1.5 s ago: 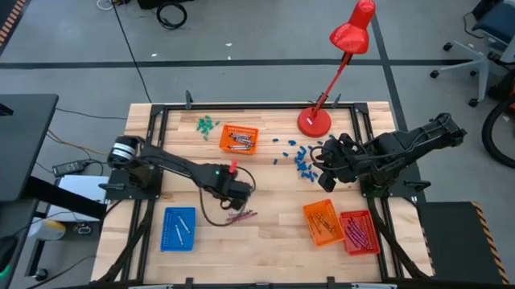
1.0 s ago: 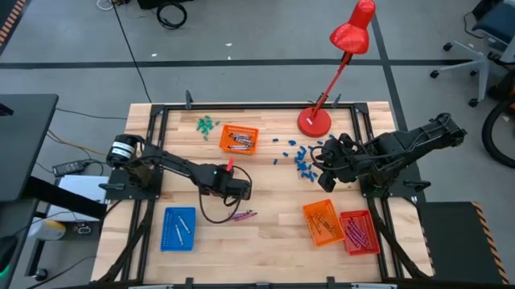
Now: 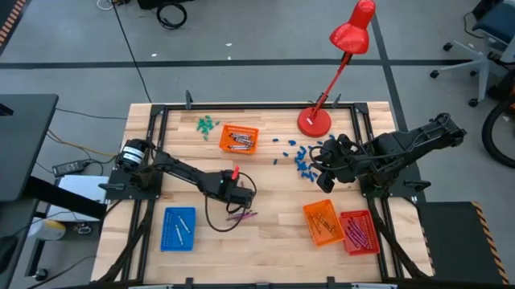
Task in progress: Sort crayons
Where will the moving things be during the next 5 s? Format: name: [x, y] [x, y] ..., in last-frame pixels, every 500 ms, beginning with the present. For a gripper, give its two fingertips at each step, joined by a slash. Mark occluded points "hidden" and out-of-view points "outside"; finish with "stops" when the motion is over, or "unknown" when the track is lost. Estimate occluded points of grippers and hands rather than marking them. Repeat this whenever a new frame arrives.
brown crayon: [237, 214] hidden hidden hidden hidden [315, 226] stops
robot's left gripper: [231, 197]/[233, 198] [239, 200]/[240, 201] [265, 200]/[266, 200] [300, 212]/[300, 212] [322, 218]/[323, 218] [312, 214]/[319, 216] [257, 194]/[262, 197] [239, 193]/[241, 198] [231, 195]/[236, 198] [240, 185]/[248, 187] [240, 191]/[249, 193]
robot's right gripper: [312, 165]/[315, 159] [312, 165]/[315, 159] [312, 164]/[315, 159] [312, 162]/[315, 156] [312, 162]/[315, 157] [312, 163]/[315, 158] [311, 162]/[314, 157] [311, 163]/[314, 158] [302, 176]/[304, 170] [298, 183]/[300, 177] [297, 183]/[299, 176]

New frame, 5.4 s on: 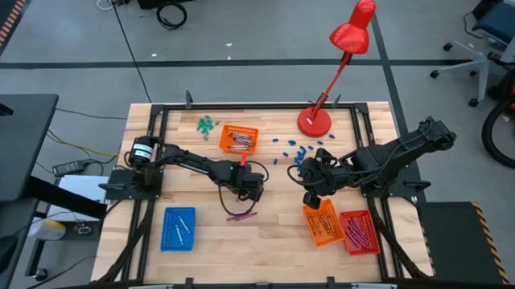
pink crayon: [241, 213] [246, 203] [264, 187] [285, 172] [292, 167] [292, 168] [293, 169] hidden hidden [354, 231] [353, 234]
robot's left gripper: [241, 192]/[242, 193] [249, 191]/[249, 192] [270, 181]/[271, 182] [289, 165]/[290, 165] [293, 161]/[294, 162] [293, 163]/[294, 163] [289, 172]/[294, 177] [271, 188]/[276, 194] [253, 197]/[257, 205] [246, 201]/[249, 209] [242, 202]/[243, 211]
robot's right gripper: [297, 183]/[299, 176] [302, 188]/[304, 181] [293, 198]/[295, 193] [292, 182]/[295, 178] [286, 177]/[288, 173] [285, 170]/[285, 169] [290, 178]/[290, 177] [328, 222]/[329, 221] [356, 239]/[358, 239] [364, 237]/[369, 235] [345, 226]/[350, 224]

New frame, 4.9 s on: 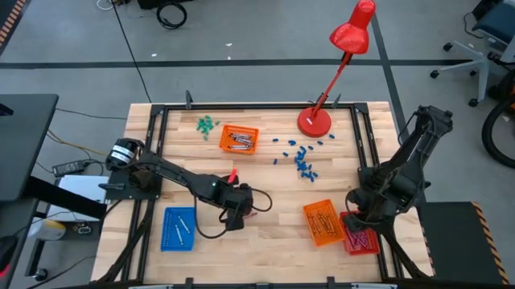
pink crayon: [246, 217] [246, 217] [247, 221] [251, 229] [255, 240] [259, 249] [262, 256] [264, 261] stops
robot's left gripper: [241, 201]/[242, 211] [236, 205]/[236, 214] [237, 207]/[238, 216] [237, 208]/[237, 215] [238, 210]/[238, 210] [246, 197]/[246, 198] [251, 158]/[252, 158] [245, 137]/[246, 137] [242, 139]/[248, 134] [254, 169]/[260, 176] [232, 212]/[235, 222]
robot's right gripper: [352, 230]/[356, 228] [326, 221]/[329, 218] [323, 220]/[327, 217] [322, 221]/[326, 218] [314, 226]/[318, 222] [314, 225]/[318, 221] [301, 232]/[304, 227] [301, 220]/[303, 215] [307, 224]/[308, 218] [294, 237]/[294, 230] [277, 263]/[275, 256]

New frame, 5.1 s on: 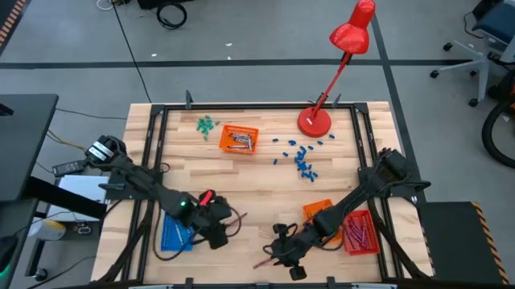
pink crayon: [265, 262] [265, 262] hidden hidden hidden hidden hidden hidden hidden hidden [358, 230]
robot's left gripper: [228, 215]/[230, 225] [214, 218]/[217, 228] [207, 219]/[209, 229] [207, 220]/[209, 229] [213, 228]/[214, 238] [216, 222]/[218, 233] [218, 219]/[220, 229] [220, 216]/[222, 226] [219, 216]/[223, 226] [218, 218]/[222, 227] [232, 216]/[236, 224]
robot's right gripper: [275, 265]/[273, 259] [264, 267]/[262, 260] [267, 262]/[265, 256] [266, 254]/[266, 253] [271, 245]/[270, 244] [285, 232]/[284, 231] [335, 230]/[334, 229] [376, 235]/[375, 234] [373, 235]/[371, 233] [366, 227]/[359, 221] [327, 214]/[328, 205]

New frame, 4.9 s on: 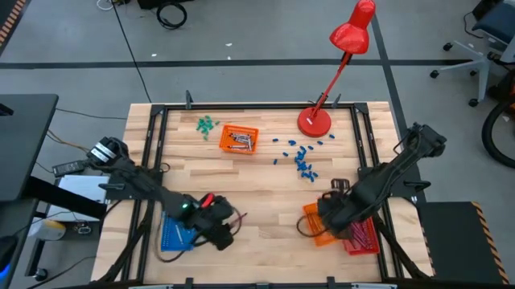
pink crayon: [237, 220] hidden hidden hidden hidden [284, 183] [285, 180] [286, 175] [287, 172] [287, 172] [294, 177]
robot's left gripper: [229, 218]/[233, 227] [235, 211]/[239, 219] [233, 216]/[236, 222] [235, 215]/[235, 215] [247, 202]/[248, 203] [279, 190]/[279, 191] [286, 178]/[287, 179] [287, 174]/[288, 175] [287, 171]/[288, 172] [287, 171]/[288, 172] [286, 171]/[289, 179]
robot's right gripper: [335, 218]/[334, 209] [310, 209]/[313, 200] [304, 203]/[306, 194] [301, 202]/[304, 193] [300, 200]/[303, 191] [291, 183]/[296, 176] [294, 173]/[299, 167] [287, 168]/[291, 162] [281, 165]/[285, 160] [281, 164]/[282, 163] [286, 172]/[287, 170]

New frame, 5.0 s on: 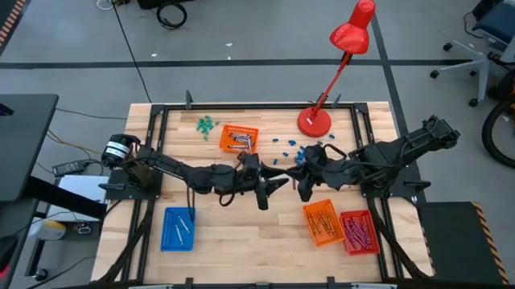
pink crayon: [294, 177] hidden hidden [349, 230] stops
robot's left gripper: [286, 171]/[289, 179] [277, 187]/[281, 195] [277, 188]/[280, 195] [277, 187]/[280, 194] [259, 176]/[263, 183] [237, 157]/[240, 161] [220, 155]/[222, 156] [202, 154]/[202, 154] [200, 160]/[200, 160] stops
robot's right gripper: [286, 172]/[287, 170] [321, 199]/[322, 198] [346, 225]/[347, 224] [357, 233]/[361, 229] [339, 208]/[341, 206] [335, 179]/[336, 178] [342, 156]/[341, 155] [339, 147]/[339, 146] [332, 149]/[332, 150] [328, 161]/[328, 160] [329, 159]/[329, 157]

